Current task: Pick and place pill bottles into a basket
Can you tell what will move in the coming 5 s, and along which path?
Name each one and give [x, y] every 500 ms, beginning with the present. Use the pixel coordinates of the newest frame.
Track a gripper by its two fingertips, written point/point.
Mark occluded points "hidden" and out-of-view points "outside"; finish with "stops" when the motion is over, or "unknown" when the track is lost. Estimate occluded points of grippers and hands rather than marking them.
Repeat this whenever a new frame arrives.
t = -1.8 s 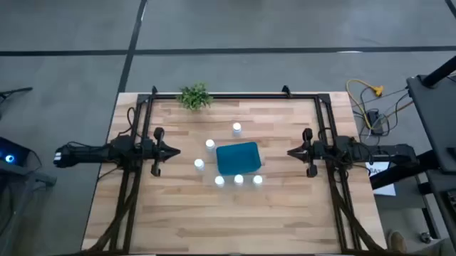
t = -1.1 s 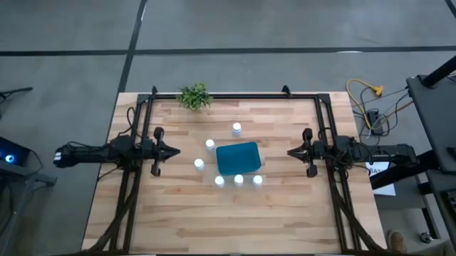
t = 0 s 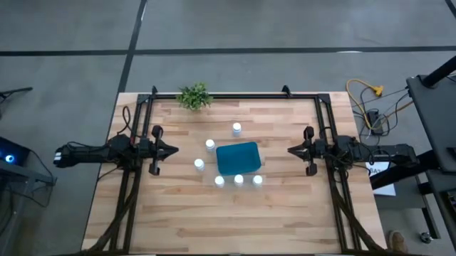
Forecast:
robot's left gripper: [179, 150]/[179, 150] [177, 148]/[177, 148] [177, 146]/[177, 149] [177, 145]/[177, 149] [178, 146]/[178, 149] [181, 142]/[180, 152] [180, 139]/[179, 152] [181, 135]/[180, 151] stops
robot's right gripper: [287, 150]/[287, 149] [291, 142]/[291, 141] [296, 140]/[296, 135] [296, 139]/[296, 136] [295, 135]/[296, 131] [295, 138]/[297, 129] [295, 136]/[297, 127] [301, 134]/[303, 125] [295, 134]/[298, 121] [289, 139]/[293, 123] [286, 141]/[288, 127]

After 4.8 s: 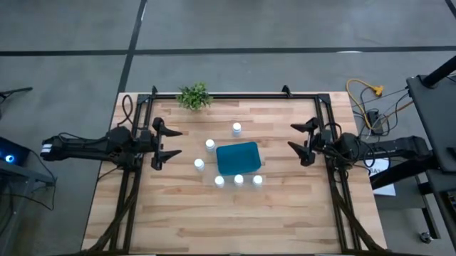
robot's left gripper: [183, 134]/[183, 150] [183, 133]/[183, 149] [184, 135]/[184, 150] [184, 136]/[184, 151] [183, 135]/[183, 151] [183, 135]/[183, 150] [184, 132]/[185, 147] [182, 141]/[181, 156] [182, 146]/[181, 160] stops
robot's right gripper: [287, 141]/[290, 126] [286, 144]/[287, 128] [273, 140]/[276, 123] [265, 141]/[268, 124] [263, 139]/[267, 123] [261, 130]/[265, 115] [250, 134]/[253, 119] [248, 128]/[252, 113] stops

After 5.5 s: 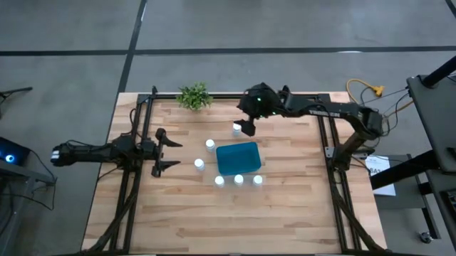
robot's right gripper: [234, 122]/[237, 108] [236, 120]/[239, 107] [236, 121]/[239, 108] [234, 126]/[237, 114] [234, 129]/[236, 117] [235, 130]/[237, 118] [236, 132]/[238, 120] [236, 133]/[238, 122] [235, 134]/[237, 123] [234, 132]/[236, 124] [235, 130]/[235, 125]

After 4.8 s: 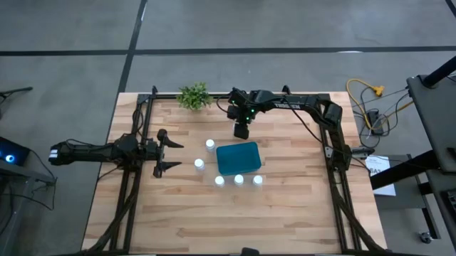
white pill bottle: [237, 129] [237, 128] [236, 118] [240, 118] [244, 128] [247, 139] [250, 149] stops
robot's right gripper: [235, 130]/[235, 125] [235, 130]/[236, 125] [233, 119]/[233, 114] [236, 120]/[237, 113] [248, 134]/[249, 127] [250, 144]/[251, 138] [250, 150]/[250, 144] stops

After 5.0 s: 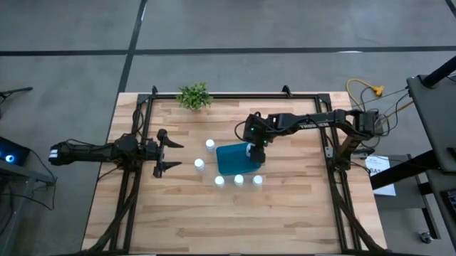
robot's right gripper: [249, 151]/[249, 146] [249, 150]/[250, 144] [248, 150]/[249, 145] [248, 151]/[249, 144] [248, 151]/[249, 144] [248, 151]/[249, 144] [247, 152]/[249, 143] [247, 152]/[249, 143] [247, 150]/[248, 141] [244, 148]/[245, 139] [247, 161]/[247, 151]

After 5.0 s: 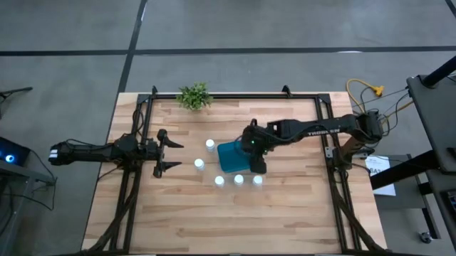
robot's right gripper: [247, 161]/[247, 151] [252, 171]/[252, 161] [256, 177]/[257, 167] [258, 178]/[259, 169] [258, 178]/[259, 169] [257, 180]/[259, 170] [256, 182]/[257, 172] [261, 178]/[262, 167] [258, 181]/[259, 170] [261, 183]/[262, 172] [260, 184]/[261, 174]

